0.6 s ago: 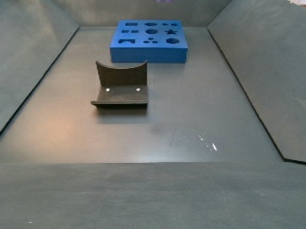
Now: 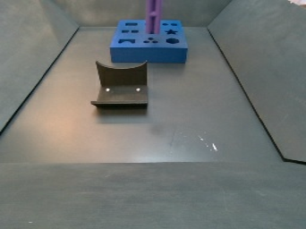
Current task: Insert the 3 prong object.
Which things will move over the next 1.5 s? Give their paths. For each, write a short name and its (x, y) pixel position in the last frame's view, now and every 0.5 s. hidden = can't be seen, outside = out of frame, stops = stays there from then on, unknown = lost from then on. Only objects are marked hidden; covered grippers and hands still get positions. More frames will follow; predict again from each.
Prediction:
purple three-prong peg: (153, 13) (152, 17) (153, 19) (156, 20)

